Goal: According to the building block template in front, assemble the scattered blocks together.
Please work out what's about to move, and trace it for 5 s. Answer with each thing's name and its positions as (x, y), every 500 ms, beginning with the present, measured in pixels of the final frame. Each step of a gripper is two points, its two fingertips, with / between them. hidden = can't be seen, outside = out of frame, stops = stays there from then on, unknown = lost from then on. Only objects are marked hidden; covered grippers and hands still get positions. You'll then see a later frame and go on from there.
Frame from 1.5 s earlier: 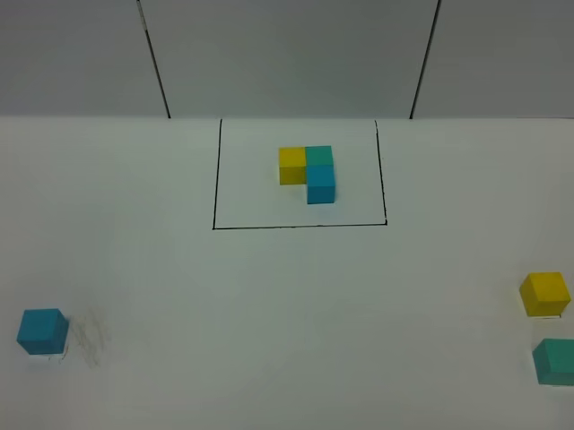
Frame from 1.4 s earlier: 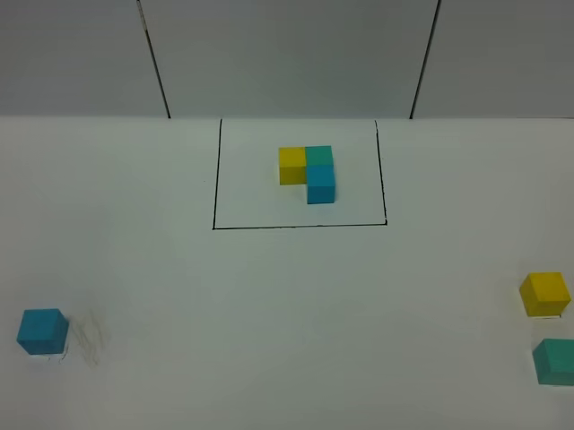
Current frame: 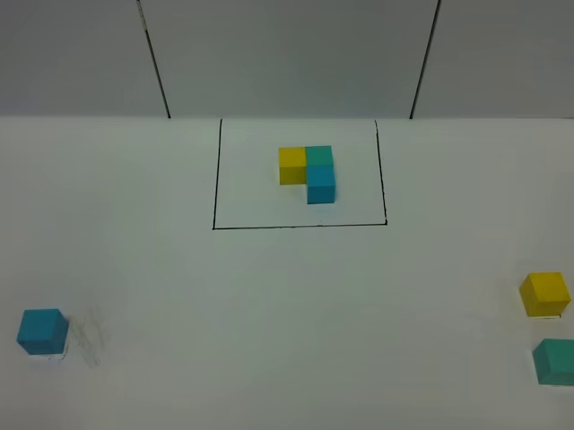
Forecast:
blue cube: (43, 331) (43, 331) (43, 331) (43, 331) (43, 331) (43, 331) (48, 324) (139, 252) (274, 283) (309, 304) (343, 324)
left gripper: outside outside outside (43, 305)/(1, 305) (55, 316)/(4, 318) (68, 327)/(8, 333) (67, 319)/(25, 325) (151, 241)/(123, 252) (281, 270)/(272, 297) (313, 290)/(308, 320) (345, 311)/(344, 343)

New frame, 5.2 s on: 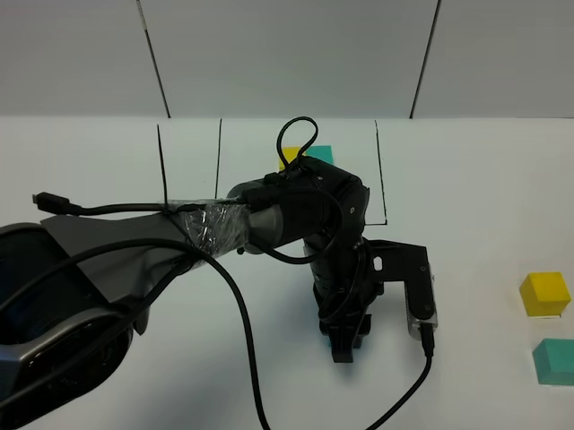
left gripper: (344, 311)/(343, 344) (351, 300)/(350, 339) (358, 288)/(358, 333) (332, 218)/(344, 246) (228, 112)/(246, 127) outside outside outside outside outside outside

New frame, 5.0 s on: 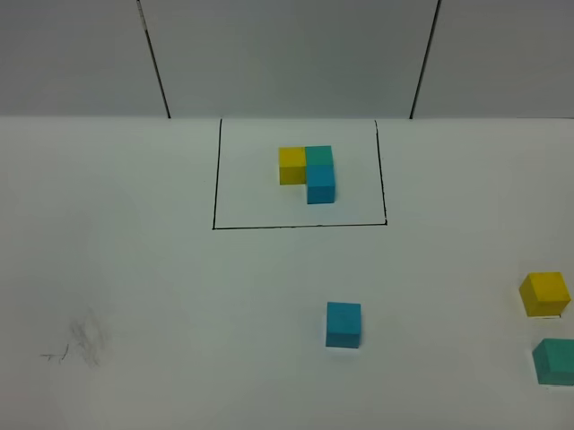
right gripper: outside outside outside outside outside outside (562, 322)/(572, 325) (539, 334)/(572, 336) (520, 346)/(572, 348) (519, 360)/(572, 361) (528, 366)/(572, 367)

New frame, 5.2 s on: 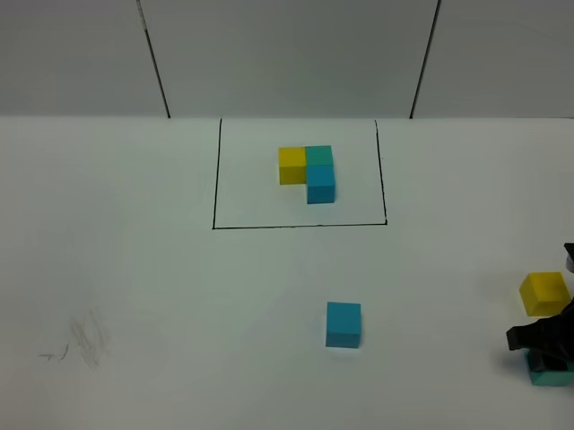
green cube: (551, 363) (514, 298) (437, 231) (375, 229) (355, 251) (344, 264) (343, 270) (342, 280) (341, 296) (340, 301) (341, 302)
right gripper: (533, 365)/(572, 365) (494, 301)/(538, 303) (416, 231)/(460, 233) (353, 229)/(397, 231) (334, 252)/(376, 252) (323, 266)/(365, 266) (323, 272)/(365, 272) (322, 283)/(363, 283) (322, 300)/(362, 300) (320, 305)/(360, 306) (321, 306)/(362, 307)

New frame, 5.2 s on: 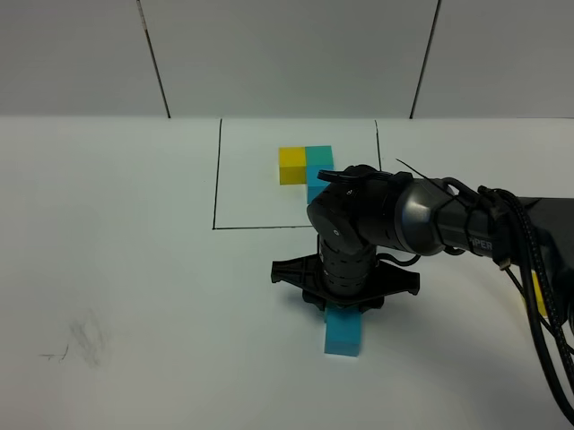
blue cube: (343, 333) (350, 330) (358, 327) stops
green cube: (342, 303) (348, 300) (354, 297) stops
right gripper: (322, 306)/(362, 307) (327, 304)/(369, 304) (333, 302)/(378, 301) (335, 275)/(397, 271) (383, 196)/(447, 188) (516, 135)/(572, 128) outside outside outside (543, 276)/(572, 279) (519, 287)/(572, 288)

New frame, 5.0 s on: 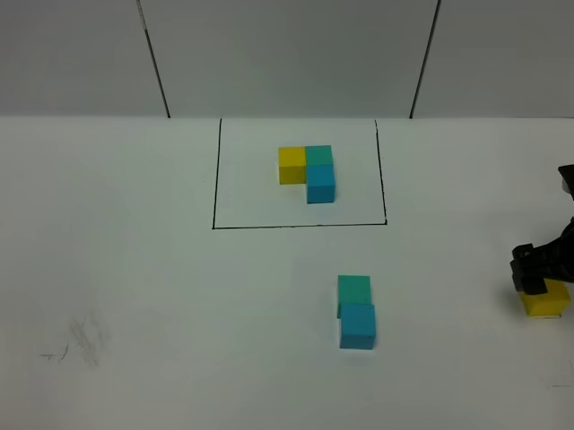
yellow cube: (545, 294) (545, 294) (545, 294) (512, 269) (409, 235) (319, 251) (294, 266) (299, 266) (306, 267) (314, 288) (310, 289)
right gripper: (519, 287)/(572, 288) (516, 295)/(572, 295) (520, 301)/(570, 298) (505, 284)/(523, 261) (410, 258)/(414, 221) (322, 272)/(322, 235) (298, 286)/(295, 250) (302, 285)/(301, 250) (307, 286)/(308, 251) (316, 305)/(315, 271) (312, 307)/(311, 272)

